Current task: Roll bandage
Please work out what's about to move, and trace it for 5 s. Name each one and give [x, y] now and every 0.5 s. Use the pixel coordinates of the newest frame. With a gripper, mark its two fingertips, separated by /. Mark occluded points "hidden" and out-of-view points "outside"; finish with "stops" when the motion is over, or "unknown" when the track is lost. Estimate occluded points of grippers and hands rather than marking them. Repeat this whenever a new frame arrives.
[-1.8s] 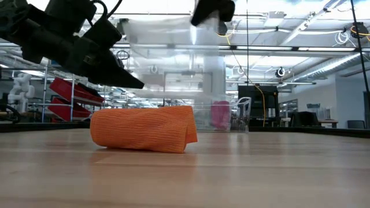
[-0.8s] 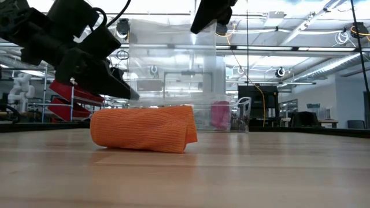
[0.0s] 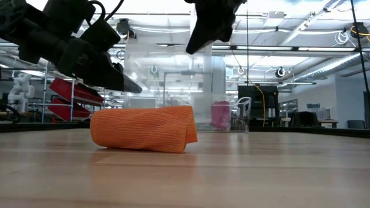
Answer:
clear plastic zip bag: [168, 81] [160, 78] [169, 74] [171, 68] [168, 66] [169, 66] [173, 64] [178, 62] [179, 30] [172, 30] [171, 34]
robot's left gripper: [141, 90]/[136, 89] [141, 90]/[138, 89] [130, 107]/[127, 107] [139, 95]/[137, 95] [141, 91]/[137, 91] [134, 100]/[134, 100] [133, 110]/[133, 110] [149, 71]/[149, 71] [151, 25]/[151, 25] [149, 52]/[149, 52] [142, 58]/[142, 58]
robot's right gripper: [190, 52]/[190, 52] [182, 48]/[182, 48] [194, 43]/[194, 43] [193, 42]/[193, 42] [188, 36]/[188, 36] [191, 44]/[191, 44] [187, 71]/[189, 71] [217, 41]/[220, 32] [214, 64]/[215, 56] [189, 30]/[189, 17] [182, 21]/[183, 11]

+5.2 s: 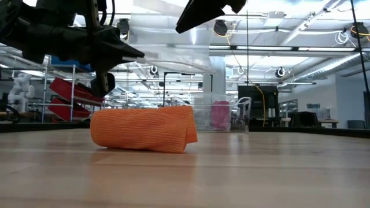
clear plastic zip bag: [171, 36] [172, 36] [174, 37] [176, 38] [191, 90] [184, 97] [175, 95] [182, 87] [190, 91] [201, 96] [192, 95]
robot's left gripper: [142, 58]/[142, 58] [138, 51]/[138, 51] [141, 47]/[141, 47] [146, 47]/[144, 39] [144, 51]/[138, 32] [142, 30]/[133, 16] [170, 49]/[165, 39] [169, 71]/[167, 66] [167, 71]/[167, 71] [167, 68]/[165, 64] [174, 44]/[170, 37]
robot's right gripper: [179, 29]/[180, 25] [175, 62]/[175, 52] [177, 51]/[177, 51] [179, 46]/[179, 46] [194, 66]/[194, 66] [188, 67]/[188, 67] [178, 65]/[178, 65] [178, 60]/[178, 60] [182, 56]/[182, 56] [202, 66]/[202, 66] [194, 64]/[194, 64]

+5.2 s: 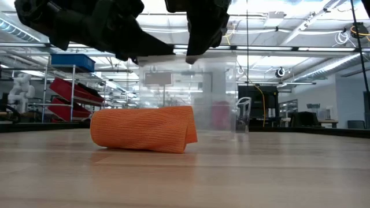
clear plastic zip bag: [188, 95] [192, 97] [196, 98] [199, 100] [201, 98] [208, 94] [205, 94] [195, 98] [188, 99] [179, 102] [174, 96]
robot's left gripper: [175, 55]/[171, 50] [186, 67]/[184, 65] [182, 75]/[182, 75] [180, 82]/[180, 82] [182, 77]/[182, 77] [183, 76]/[183, 76] [189, 65]/[189, 65] [179, 73]/[179, 73] [176, 67]/[176, 67] [164, 77]/[164, 77] [161, 71]/[161, 71]
robot's right gripper: [190, 63]/[190, 63] [190, 62]/[190, 62] [201, 65]/[201, 65] [198, 62]/[197, 60] [193, 68]/[189, 64] [194, 68]/[190, 64] [201, 71]/[200, 70] [205, 79]/[205, 79] [211, 95]/[211, 95] [196, 80]/[195, 80] [182, 59]/[186, 60]

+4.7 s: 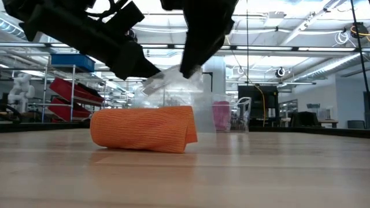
rolled orange cloth: [144, 129] [144, 129] [144, 129] [144, 129] [136, 118] [151, 118] [165, 118] [180, 117] [182, 125] [182, 125] [179, 116]
clear plastic zip bag: [173, 103] [175, 91] [161, 104] [149, 118] [151, 119] [153, 120] [155, 120] [157, 121] [165, 120] [165, 123] [172, 117]
robot's left gripper: [162, 77]/[162, 77] [162, 65]/[162, 65] [151, 81]/[151, 81] [147, 102]/[147, 102] [147, 112]/[147, 112] [141, 113]/[141, 113] [142, 120]/[142, 120] [150, 117]/[150, 117] [158, 112]/[158, 112] [160, 120]/[160, 120] [169, 112]/[169, 112]
robot's right gripper: [191, 73]/[192, 78] [181, 57]/[184, 57] [148, 61]/[158, 71] [148, 122]/[160, 127] [145, 131]/[153, 135] [164, 113]/[170, 116] [183, 120]/[190, 120] [181, 125]/[187, 125] [185, 134]/[191, 134] [185, 133]/[191, 133] [178, 123]/[185, 123]

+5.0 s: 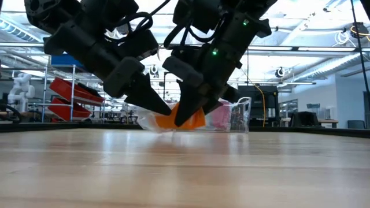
rolled orange cloth: [179, 116] [182, 114] [187, 102] [193, 90] [194, 87] [196, 87] [197, 86] [203, 78] [203, 79] [189, 75] [214, 74]
clear plastic zip bag: [172, 117] [172, 119] [178, 111] [184, 104] [187, 102] [189, 103] [191, 103] [205, 94] [204, 95] [180, 75] [211, 81]
robot's left gripper: [169, 112]/[169, 112] [168, 111]/[168, 111] [168, 92]/[168, 92] [174, 82]/[174, 82] [183, 69]/[183, 69] [182, 73]/[182, 73] [183, 71]/[183, 71] [187, 59]/[187, 59] [187, 58]/[187, 58] [193, 37]/[193, 37] [193, 43]/[193, 43]
robot's right gripper: [178, 123]/[185, 123] [183, 120]/[191, 120] [189, 104]/[196, 101] [194, 82]/[201, 80] [191, 77]/[195, 76] [193, 48]/[197, 50] [192, 68]/[196, 67] [195, 44]/[201, 47] [206, 15]/[211, 21] [217, 68]/[217, 68] [258, 39]/[258, 38]

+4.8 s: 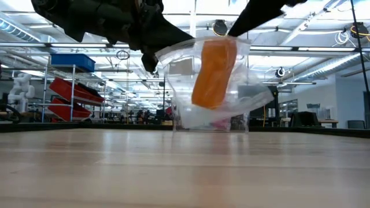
rolled orange cloth: [214, 73] [213, 74] [212, 76] [217, 73] [222, 65] [214, 63] [203, 66] [203, 75] [209, 83] [202, 90] [182, 99]
clear plastic zip bag: [211, 81] [210, 81] [210, 81] [216, 76] [221, 63] [215, 55] [205, 57] [205, 67] [209, 76] [205, 81] [190, 88]
robot's left gripper: [193, 43]/[193, 43] [193, 43]/[193, 43] [193, 42]/[193, 42] [192, 55]/[192, 51] [176, 51]/[177, 46] [172, 54]/[171, 49] [168, 57]/[168, 53] [173, 47]/[172, 44] [169, 52]/[169, 52] [164, 61]/[164, 61] [162, 58]/[162, 58]
robot's right gripper: [229, 39]/[229, 39] [264, 47]/[258, 43] [237, 56]/[235, 54] [250, 63]/[250, 63] [240, 41]/[240, 41] [238, 25]/[238, 25] [233, 27]/[233, 27] [228, 42]/[228, 42] [228, 41]/[228, 41] [230, 44]/[230, 44] outside/[196, 8]

